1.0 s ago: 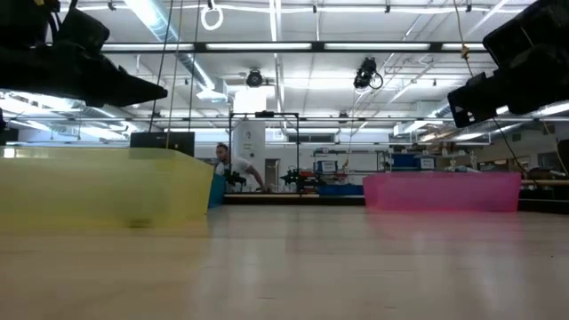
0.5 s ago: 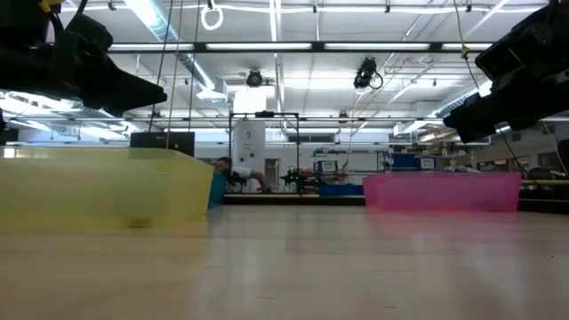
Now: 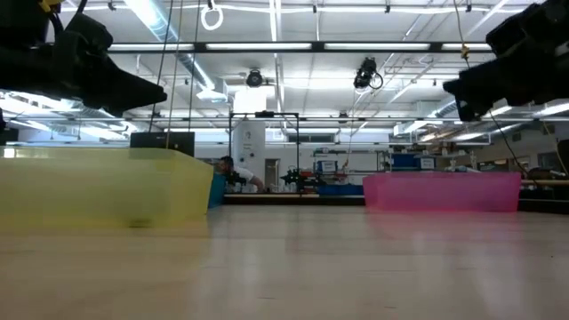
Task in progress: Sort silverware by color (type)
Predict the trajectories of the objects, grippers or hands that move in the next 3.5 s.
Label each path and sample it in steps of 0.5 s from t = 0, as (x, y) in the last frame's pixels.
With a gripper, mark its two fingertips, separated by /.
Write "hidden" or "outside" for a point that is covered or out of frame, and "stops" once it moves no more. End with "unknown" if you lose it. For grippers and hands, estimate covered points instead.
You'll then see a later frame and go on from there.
robot's left gripper: (165, 96)/(162, 90) (161, 74)/(158, 67) (150, 44)/(145, 34) (146, 35)/(142, 24) stops
robot's right gripper: (456, 83)/(442, 94) (453, 36)/(441, 48) stops

